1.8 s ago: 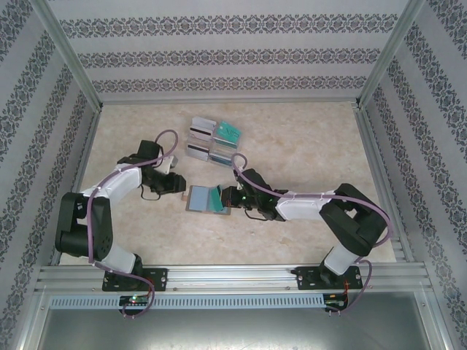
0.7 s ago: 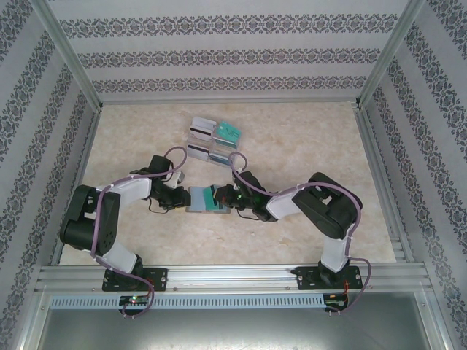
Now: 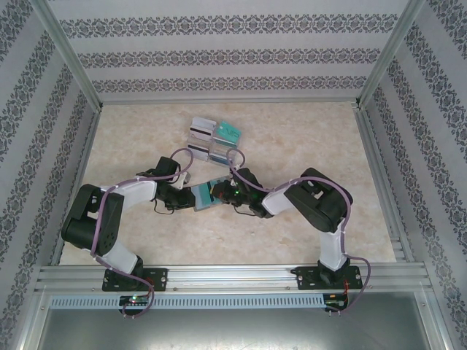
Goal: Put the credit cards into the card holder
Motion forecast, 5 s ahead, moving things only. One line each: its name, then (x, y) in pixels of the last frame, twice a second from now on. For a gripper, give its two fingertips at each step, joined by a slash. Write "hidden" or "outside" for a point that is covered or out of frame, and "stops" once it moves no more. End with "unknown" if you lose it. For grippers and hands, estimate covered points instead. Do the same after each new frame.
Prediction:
grey card holder wallet: (212, 193) (214, 195) (217, 197) (219, 198) (219, 198) (220, 198) (220, 198) (220, 198) (222, 197) (220, 196) (215, 197)
robot's left gripper: (193, 206)/(195, 206) (193, 206)/(195, 205) (194, 205)/(196, 205) (197, 205)/(198, 204) (198, 205)/(199, 204) (198, 204)/(199, 204) (194, 192)/(202, 191) (189, 200)/(200, 199) (195, 198)/(198, 197) stops
robot's right gripper: (212, 192)/(212, 192) (207, 192)/(207, 192) (207, 199)/(212, 199) (212, 193)/(220, 193) (213, 196)/(220, 196) (208, 200)/(215, 200) (231, 184)/(239, 185) (238, 193)/(245, 194) (236, 194)/(245, 195) (232, 188)/(240, 191) (213, 186)/(221, 188)

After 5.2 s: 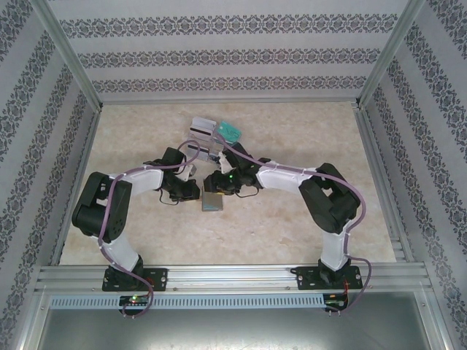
robot's left gripper: (196, 199)/(199, 198) (194, 195)/(199, 195) (183, 194)/(193, 191) (189, 173)/(198, 171) (211, 175)/(218, 175) (199, 193)/(204, 192) (207, 217)/(213, 217) (193, 190)/(198, 190) (202, 207)/(206, 207) (202, 203)/(211, 203) (203, 200)/(212, 201)
robot's right gripper: (206, 189)/(213, 191) (208, 193)/(216, 194) (211, 189)/(219, 190) (223, 199)/(231, 199) (216, 211)/(223, 211) (221, 202)/(229, 203) (210, 180)/(217, 182) (229, 177)/(237, 178) (223, 201)/(230, 203) (232, 191)/(239, 193) (230, 192)/(237, 193)

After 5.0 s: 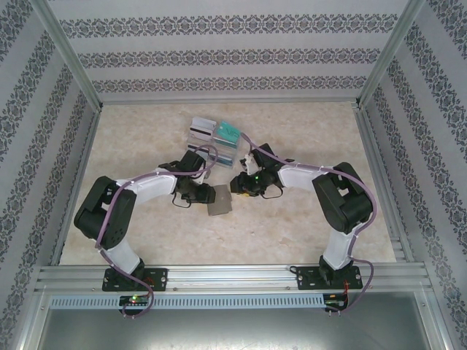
robot's left gripper: (203, 200)/(213, 201) (206, 202)/(212, 202) (207, 202)/(211, 202) (207, 202)/(211, 202) (208, 202)/(211, 202) (207, 202)/(211, 202) (208, 202)/(210, 202) (214, 202)/(216, 202) stops
robot's right gripper: (230, 192)/(237, 193) (224, 198)/(229, 199) (223, 199)/(228, 199) (222, 199)/(227, 199) (221, 199)/(226, 200) (220, 198)/(226, 199) (223, 199)/(225, 199) (217, 193)/(219, 193) (242, 193)/(244, 193) (235, 200)/(239, 202) (228, 200)/(231, 201)

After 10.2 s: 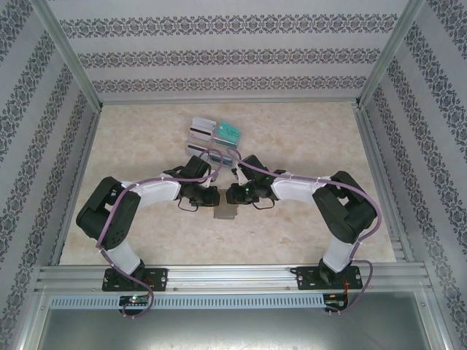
robot's right gripper: (228, 200)/(231, 200) (225, 199)/(229, 199) (224, 198)/(227, 198) (236, 194)/(243, 194) (235, 204)/(242, 205) (230, 204)/(236, 205) (230, 202)/(236, 203) (230, 201)/(235, 203) (228, 202)/(235, 204) (229, 203)/(234, 204) (225, 201)/(232, 203)

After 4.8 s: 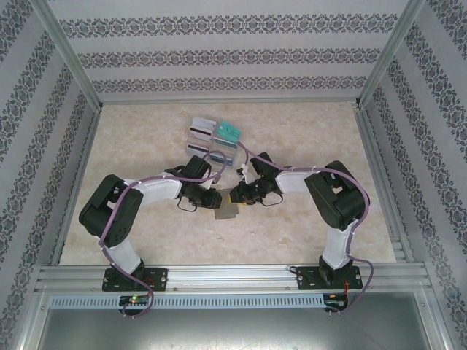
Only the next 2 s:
robot's left gripper: (215, 205)/(220, 206) (209, 200)/(222, 203) (156, 172)/(181, 171) (117, 185)/(142, 177) (128, 171)/(152, 166)
robot's right gripper: (228, 203)/(232, 204) (227, 198)/(237, 199) (277, 164)/(296, 163) (316, 156)/(342, 162) (307, 159)/(332, 161)

